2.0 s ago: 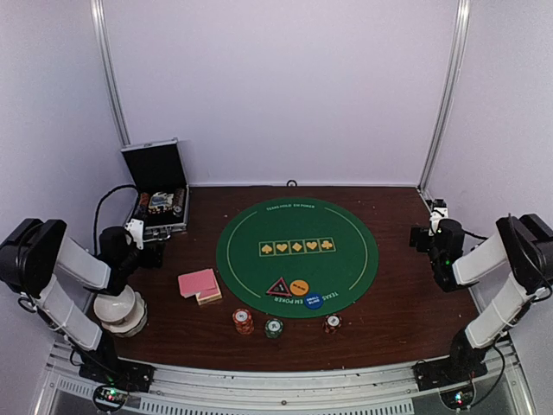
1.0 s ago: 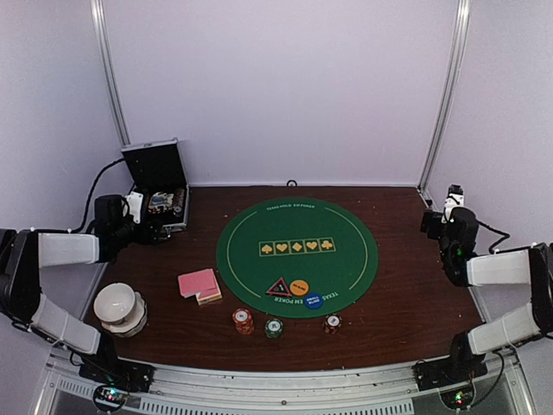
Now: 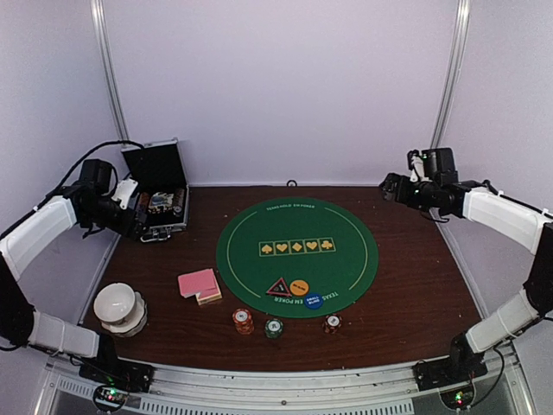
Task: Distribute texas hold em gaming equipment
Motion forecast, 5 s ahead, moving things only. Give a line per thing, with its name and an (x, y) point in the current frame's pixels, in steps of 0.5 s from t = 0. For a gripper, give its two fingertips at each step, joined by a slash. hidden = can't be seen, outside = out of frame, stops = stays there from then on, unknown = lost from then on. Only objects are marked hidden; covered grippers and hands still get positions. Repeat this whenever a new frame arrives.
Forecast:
black and red triangular all-in marker: (278, 289) (278, 289) hidden (278, 289) (275, 287) (260, 274) (249, 257) (246, 252) stops
robot's left gripper: (122, 216)/(148, 228) (132, 212)/(155, 227) (137, 217)/(158, 234) stops
robot's right gripper: (378, 188)/(405, 197) (293, 270)/(316, 252) (270, 294)/(287, 275) (275, 303)/(288, 287) (279, 295)/(288, 285) (268, 282)/(274, 276) (253, 264)/(259, 259) (253, 259)/(278, 240) (277, 235)/(307, 221) (283, 289)/(311, 270) (286, 297)/(312, 279)

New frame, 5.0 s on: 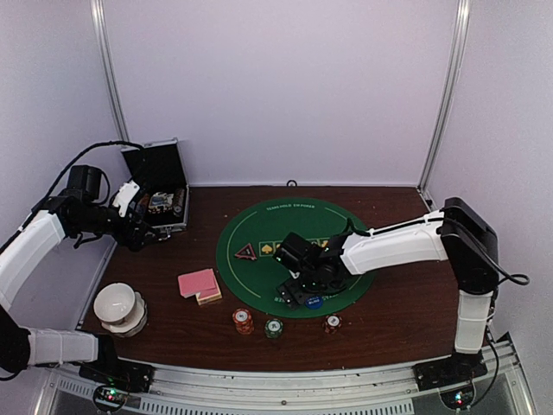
robot's right gripper: (287, 298)/(313, 280) (290, 297)/(310, 286) (296, 280)/(311, 274) (298, 242)/(311, 238) (292, 227)/(302, 224) (293, 233)/(311, 228) (296, 237)/(308, 234) (290, 230)/(299, 228) (286, 253)/(305, 244) (297, 301)/(313, 288) (303, 302)/(319, 290)

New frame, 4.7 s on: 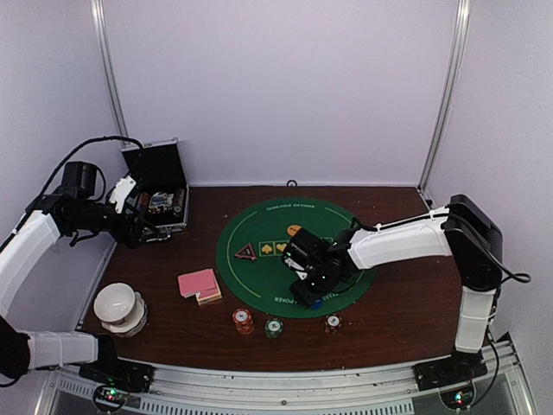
blue small blind button: (313, 300) hidden hidden hidden hidden hidden hidden hidden (344, 286) stops
black poker chips: (333, 322) (333, 322) (333, 322) (333, 322) hidden hidden hidden hidden hidden (313, 224) (313, 224)
robot's right gripper: (298, 301)/(314, 289) (307, 302)/(322, 291) (330, 287)/(342, 280) (335, 285)/(353, 275) (318, 312)/(339, 294) (323, 326)/(341, 310) (324, 329)/(339, 315) (326, 328)/(337, 318) (320, 300)/(332, 290) (305, 226)/(317, 222) (310, 223)/(322, 221)

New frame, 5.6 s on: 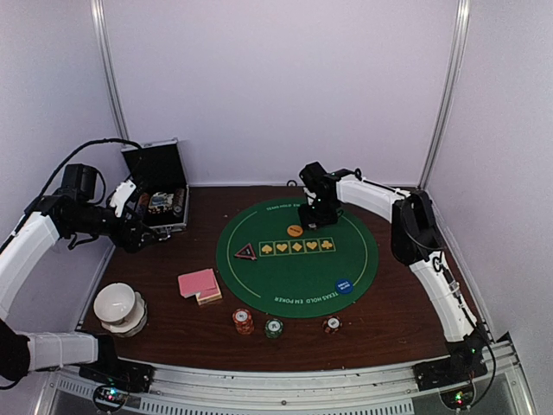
robot's right gripper: (305, 226)/(324, 223) (297, 228)/(320, 221) (315, 307)/(341, 290) (318, 325)/(340, 310) (320, 329)/(339, 315) (322, 330)/(338, 318) (326, 328)/(337, 320) (289, 288)/(301, 280) (251, 273)/(262, 267) (250, 272)/(265, 263) (259, 273)/(279, 260)

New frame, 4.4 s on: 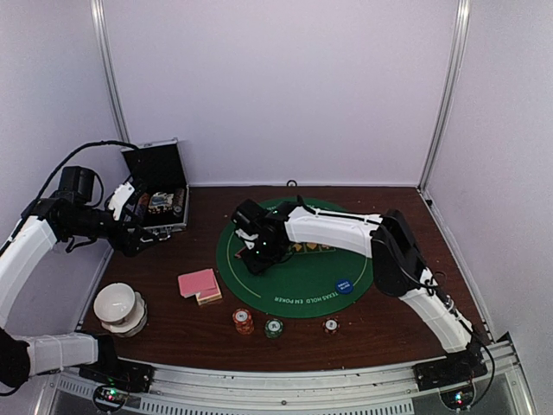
black poker chips: (331, 326) (331, 326) (331, 326) (331, 326) hidden hidden hidden hidden (355, 278) (361, 281) (362, 281)
robot's right gripper: (252, 270)/(263, 264) (253, 273)/(272, 261) (302, 299)/(326, 282) (321, 330)/(344, 312) (318, 333)/(338, 318) (320, 332)/(335, 320) (325, 330)/(336, 321) (330, 291)/(342, 284) (348, 276)/(360, 272) (351, 281)/(371, 275) (324, 268)/(347, 257)

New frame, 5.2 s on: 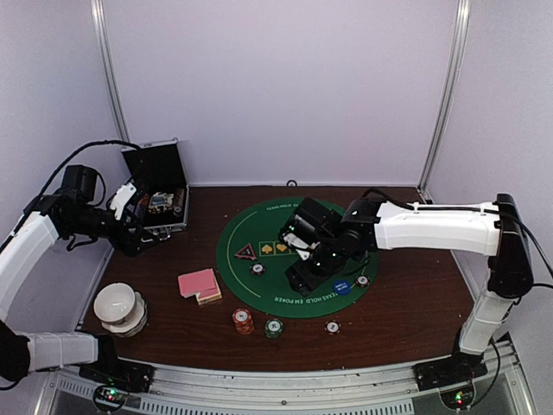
green poker chips: (274, 327) (274, 327) (274, 327) (274, 327) hidden hidden hidden hidden hidden hidden (325, 228)
robot's right gripper: (293, 287)/(316, 270) (265, 321)/(282, 300) (263, 329)/(277, 309) (265, 334)/(278, 315) (266, 336)/(277, 319) (268, 335)/(277, 321) (268, 334)/(276, 322) (277, 288)/(287, 279) (310, 236)/(322, 231) (321, 225)/(331, 222) (318, 230)/(337, 224)

